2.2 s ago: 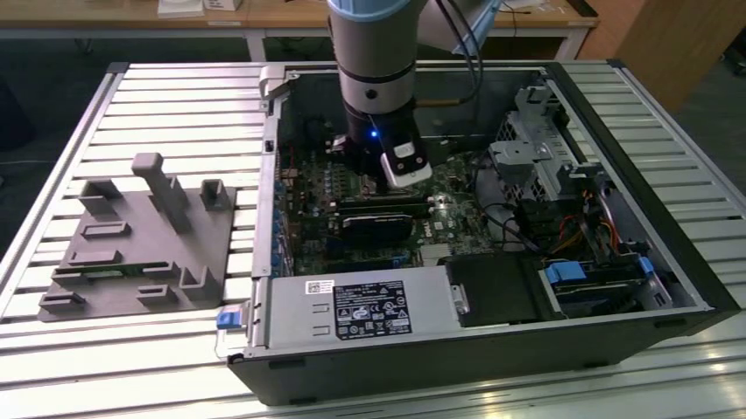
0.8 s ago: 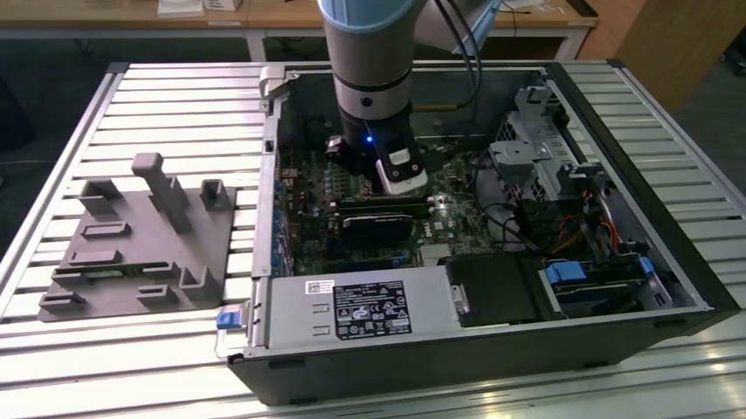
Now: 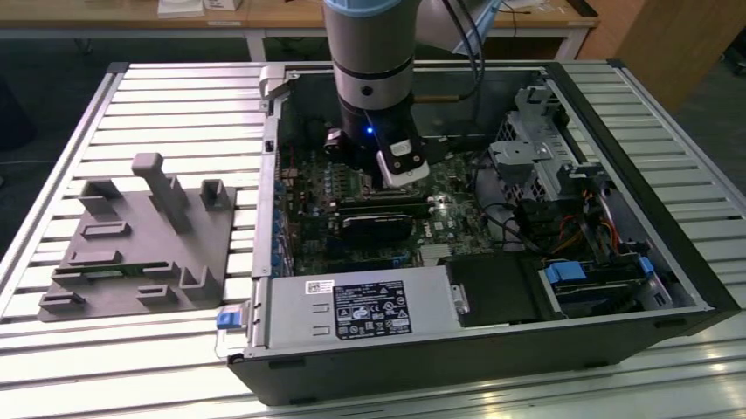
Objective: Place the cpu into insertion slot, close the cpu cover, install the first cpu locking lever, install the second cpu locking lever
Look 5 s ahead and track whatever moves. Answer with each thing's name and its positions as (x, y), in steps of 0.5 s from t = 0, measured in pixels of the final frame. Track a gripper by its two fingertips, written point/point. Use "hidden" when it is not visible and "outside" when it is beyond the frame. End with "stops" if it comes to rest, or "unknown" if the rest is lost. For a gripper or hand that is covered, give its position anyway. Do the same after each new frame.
gripper: (382, 190)/(381, 190) (382, 191)/(381, 190) (382, 192)/(382, 192) (382, 188)/(381, 188) (381, 189)/(380, 189) (379, 193)/(379, 193) (376, 195)/(376, 195) (373, 198)/(372, 198) (370, 200)/(369, 200) stops

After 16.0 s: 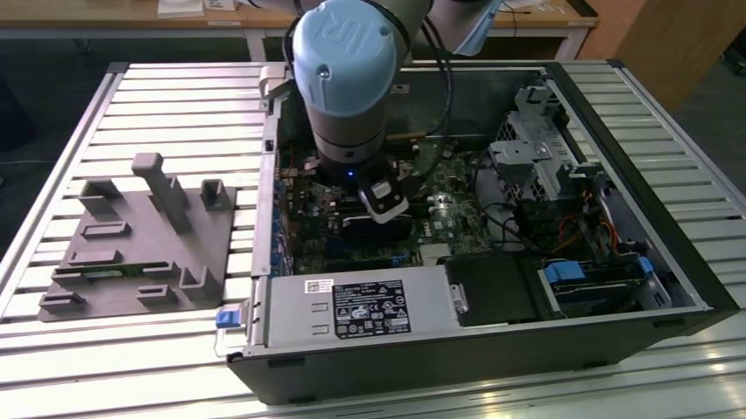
gripper: (356, 196)/(355, 196) (359, 197)/(359, 197) (359, 194)/(359, 194) (359, 196)/(359, 196) (359, 197)/(359, 197) (359, 198)/(358, 198) (359, 190)/(359, 190) (364, 190)/(364, 190) (375, 191)/(375, 191) (384, 192)/(384, 192) (388, 190)/(388, 190)

